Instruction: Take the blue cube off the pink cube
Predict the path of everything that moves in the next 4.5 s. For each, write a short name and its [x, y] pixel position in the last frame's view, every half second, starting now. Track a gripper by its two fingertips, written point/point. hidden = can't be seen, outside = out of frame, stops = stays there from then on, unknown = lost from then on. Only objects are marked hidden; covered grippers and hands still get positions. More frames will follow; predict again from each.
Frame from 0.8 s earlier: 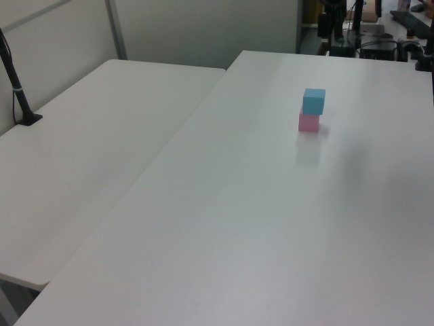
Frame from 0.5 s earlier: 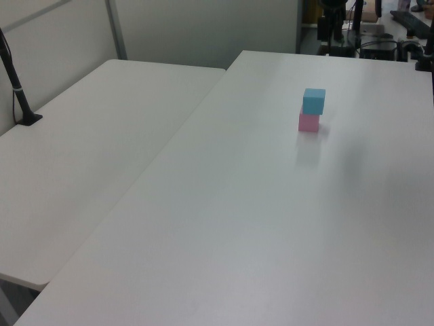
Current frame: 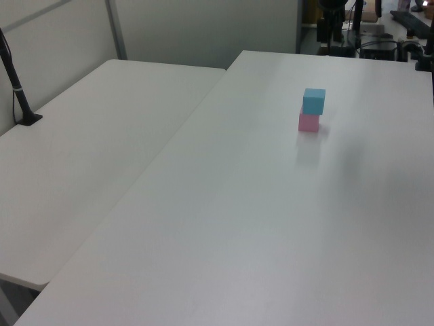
blue cube: [314, 101] [314, 101] [314, 101] [315, 101] [317, 100] [310, 115] [309, 158] [314, 171] stops
gripper: [338, 43]/[327, 56] [331, 42]/[320, 56] [327, 67]/[325, 81] [318, 91]/[317, 104] [322, 89]/[322, 97] [311, 113]/[312, 122] [310, 152]/[312, 162] [314, 163]/[317, 179] [311, 130]/[309, 149] [333, 59]/[324, 74]

